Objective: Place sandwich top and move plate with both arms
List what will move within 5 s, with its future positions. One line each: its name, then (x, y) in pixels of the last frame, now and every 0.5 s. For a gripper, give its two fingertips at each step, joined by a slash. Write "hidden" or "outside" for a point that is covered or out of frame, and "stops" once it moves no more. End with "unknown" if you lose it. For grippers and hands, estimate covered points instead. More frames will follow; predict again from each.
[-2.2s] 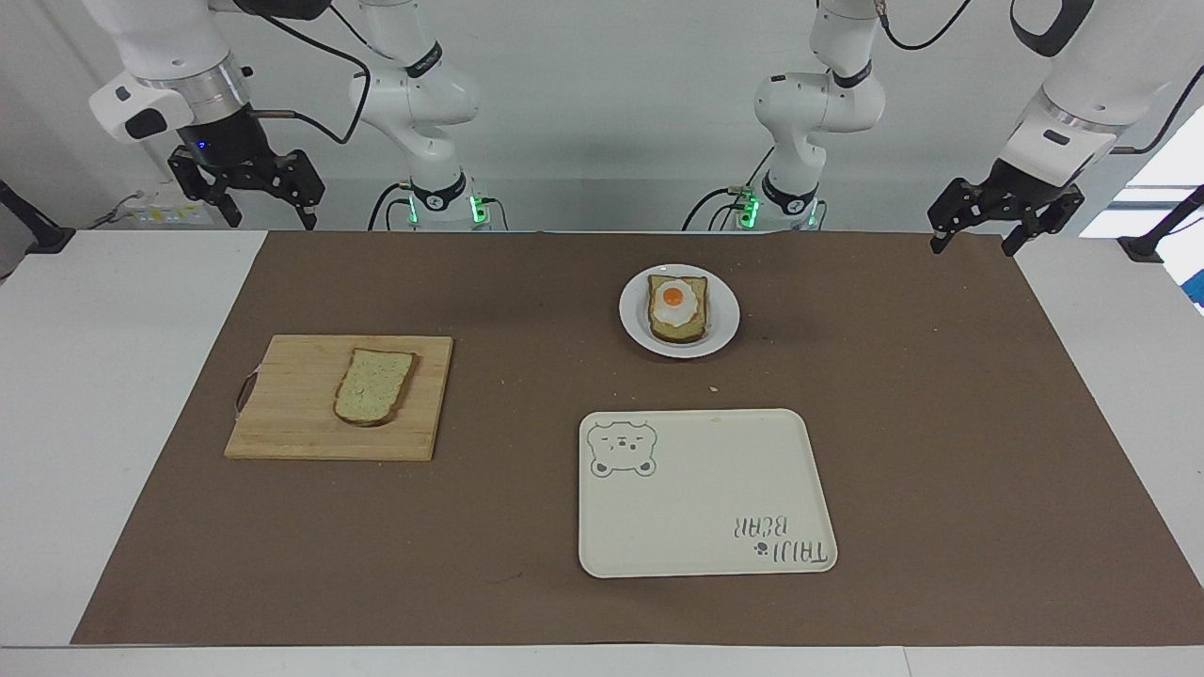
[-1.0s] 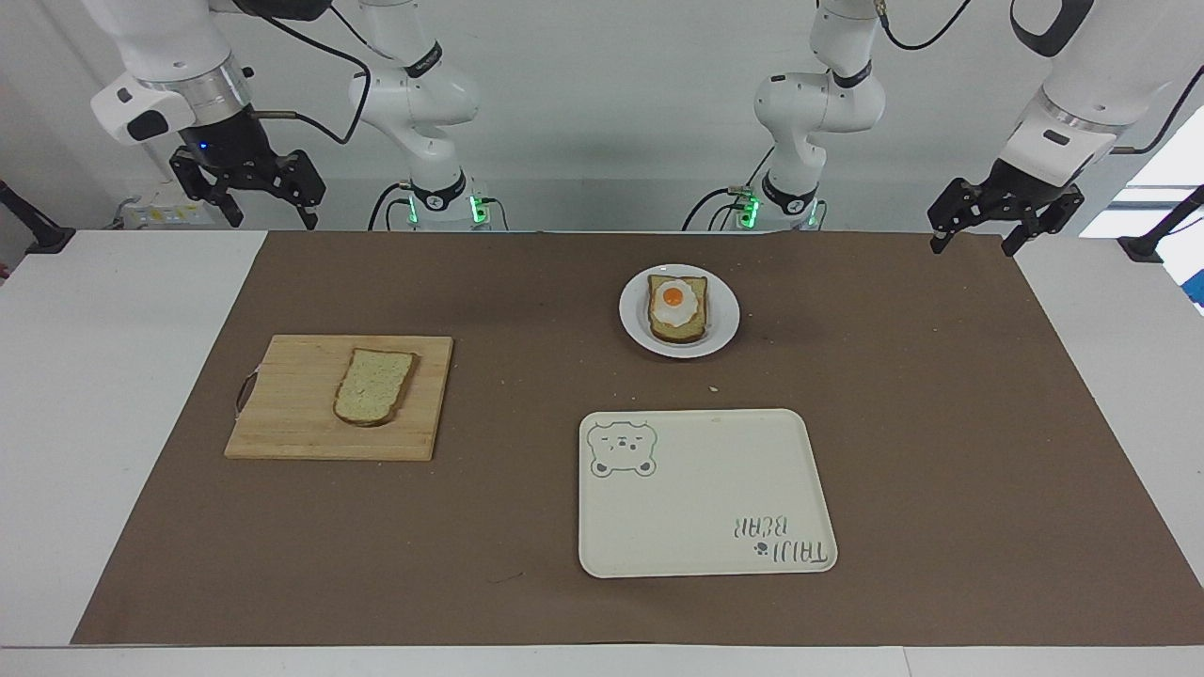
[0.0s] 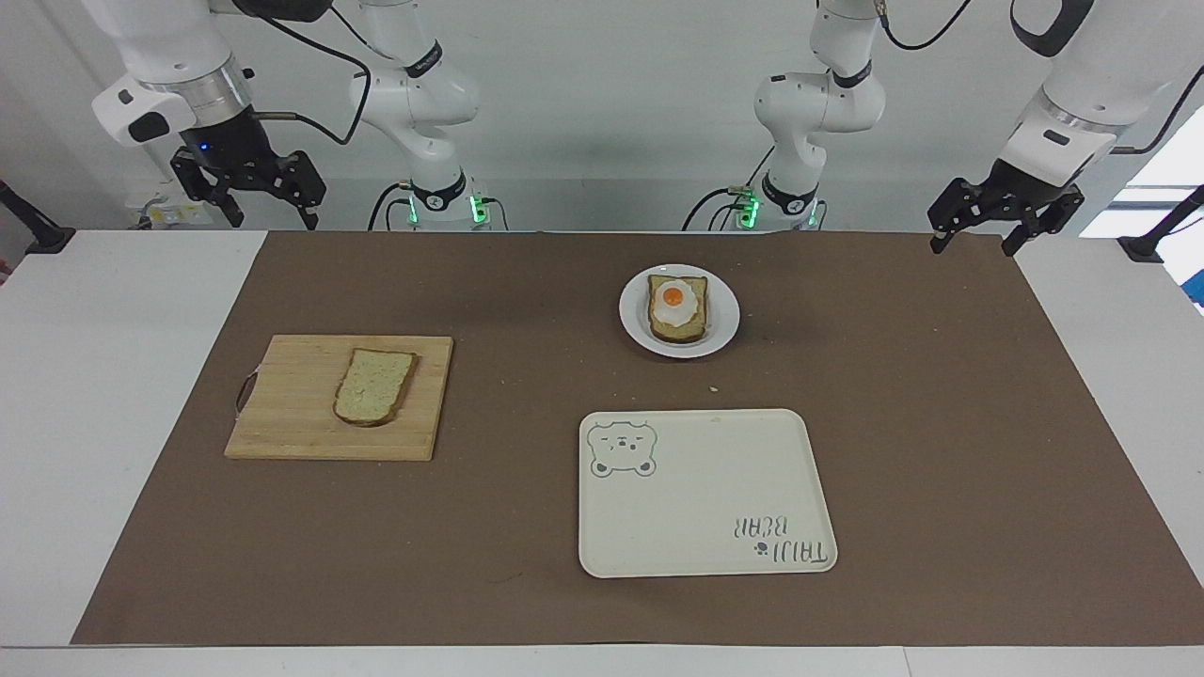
robot's right gripper: (240, 222)/(310, 225) (240, 222)/(310, 225) (240, 223)/(310, 226) (241, 224)/(310, 227) (242, 224)/(311, 227) (242, 223)/(311, 226) (244, 226)/(312, 230) (258, 273)/(320, 276) (285, 323)/(339, 327) (299, 359)/(351, 360) (318, 384)/(367, 384)

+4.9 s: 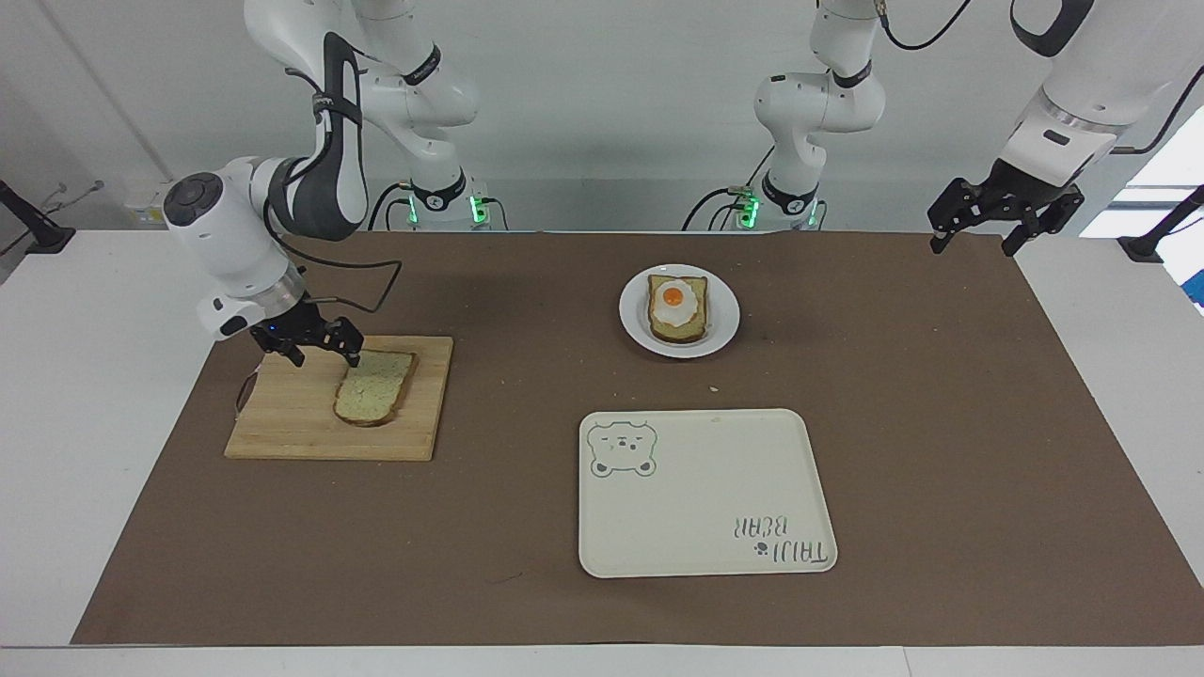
plain bread slice: (374, 385) (374, 385) (376, 386) (378, 387) (379, 387) (392, 379) (434, 349) (518, 329) (614, 305) (675, 295) (687, 305)
robot's right gripper: (313, 378)/(363, 378) (323, 386)/(371, 385) (340, 389)/(370, 387) (348, 388)/(354, 388) (350, 387)/(353, 387) (359, 370)/(362, 370) (406, 347)/(409, 346) (488, 332)/(491, 331) (587, 304)/(590, 303) (655, 298)/(658, 297) (661, 303)/(664, 302)

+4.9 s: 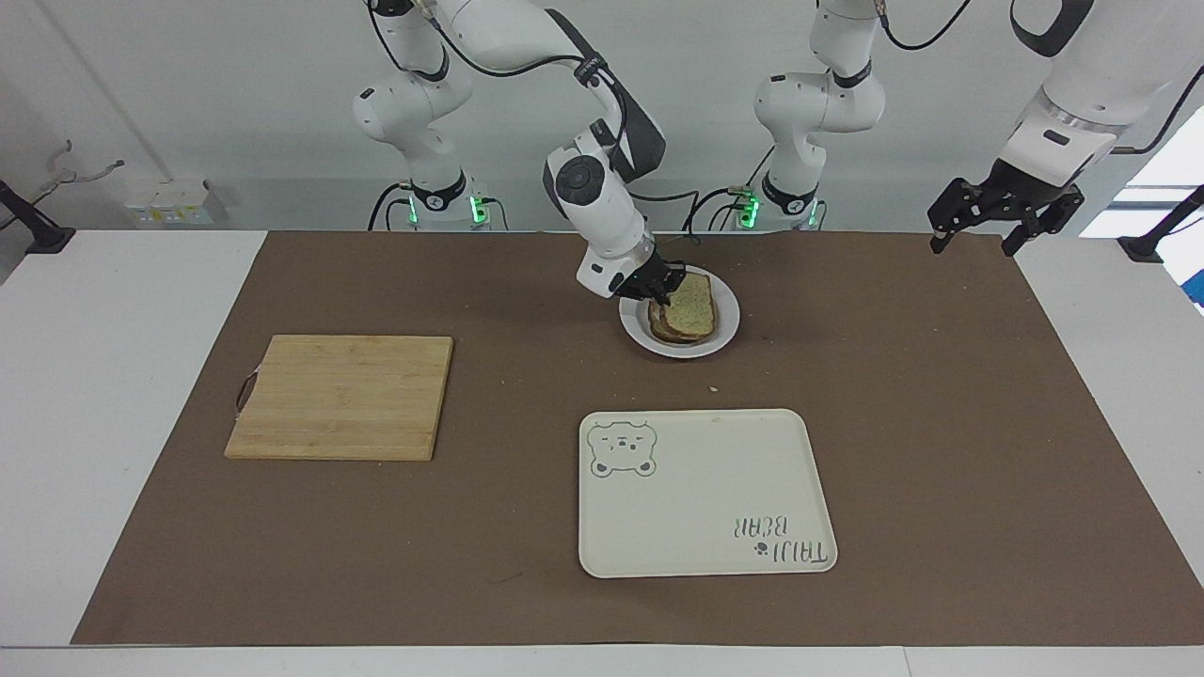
robot's left gripper: (940, 248)/(1006, 249) (940, 248)/(1006, 249) (940, 248)/(1006, 249) (940, 248)/(1006, 249) (940, 248)/(1006, 249) (940, 248)/(1006, 249) (940, 248)/(1006, 249) (940, 248)/(1006, 249) (918, 233)/(981, 238) (852, 267)/(902, 276) (794, 293)/(832, 312)
robot's right gripper: (661, 303)/(664, 302) (650, 311)/(664, 307) (604, 335)/(651, 323) (523, 329)/(575, 319) (457, 316)/(511, 312) (382, 305)/(438, 306) (329, 289)/(388, 292) (289, 268)/(353, 273) (269, 218)/(337, 223) stops

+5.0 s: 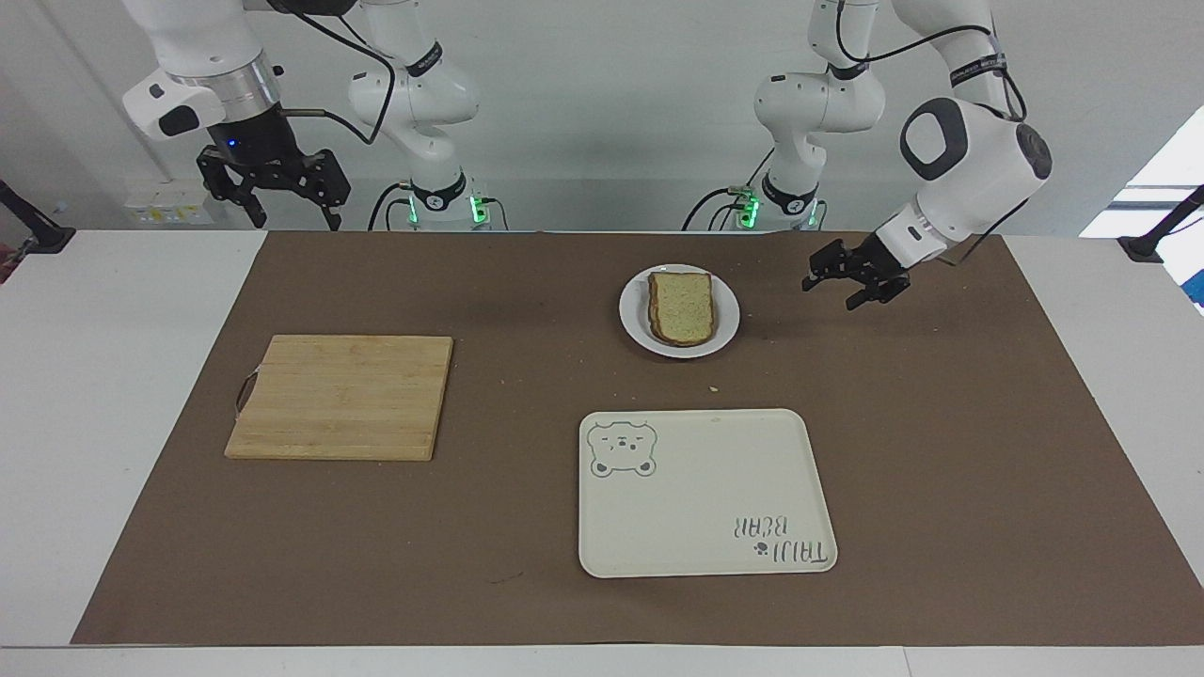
plain bread slice: (685, 307) (685, 307) (685, 307) (684, 307) (678, 300) (691, 313) (714, 336) (738, 383) (745, 434) (726, 466) (712, 483)
white round plate: (679, 310) (679, 310) (679, 310) (678, 310) (676, 310) (691, 326) (714, 350) (740, 396) (747, 445) (731, 478) (715, 490)
toast with fried egg: (677, 308) (677, 308) (677, 308) (676, 308) (673, 306) (686, 320) (708, 344) (732, 389) (739, 439) (722, 472) (707, 486)
robot's left gripper: (795, 293)/(833, 312) (758, 293)/(787, 314) (725, 297)/(742, 309) (717, 302)/(731, 312) (707, 310)/(710, 312) (726, 322)/(728, 324) (754, 349)/(756, 350) (778, 385)/(780, 387) (788, 430)/(790, 431) (770, 468)/(773, 468) (756, 470)/(768, 471)

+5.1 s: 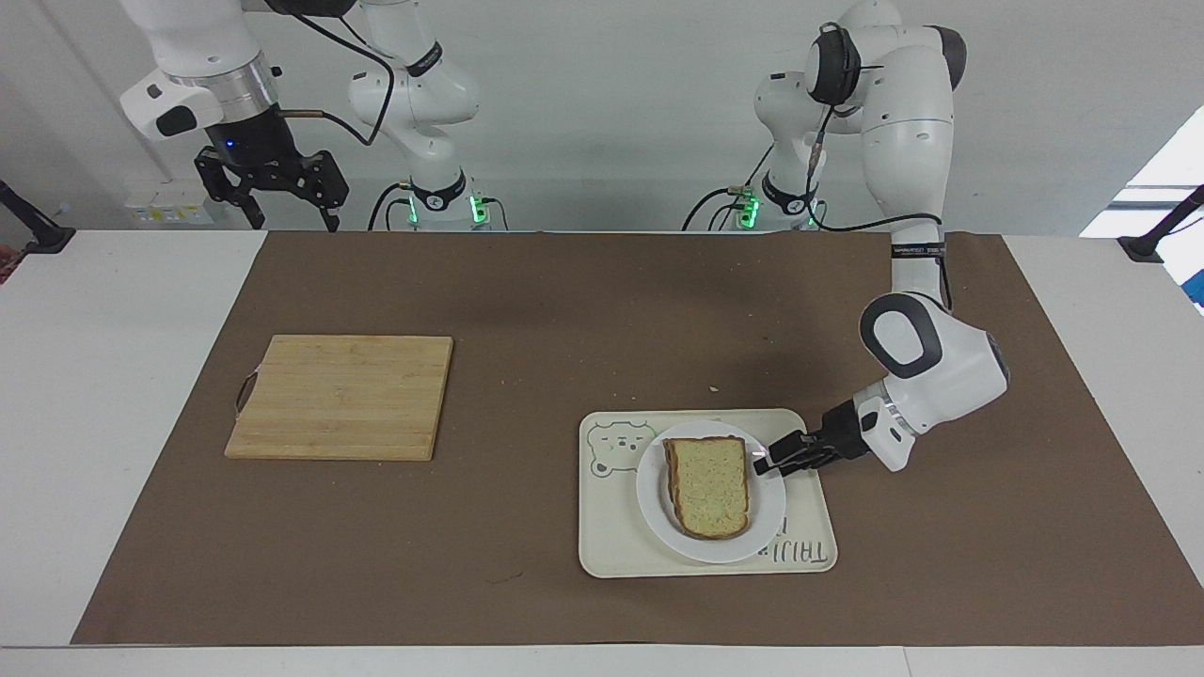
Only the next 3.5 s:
robot's left gripper: (761, 471)/(780, 473) (802, 459)/(836, 462) (881, 431)/(930, 428) (929, 333)/(992, 330) (932, 277)/(998, 278) stops

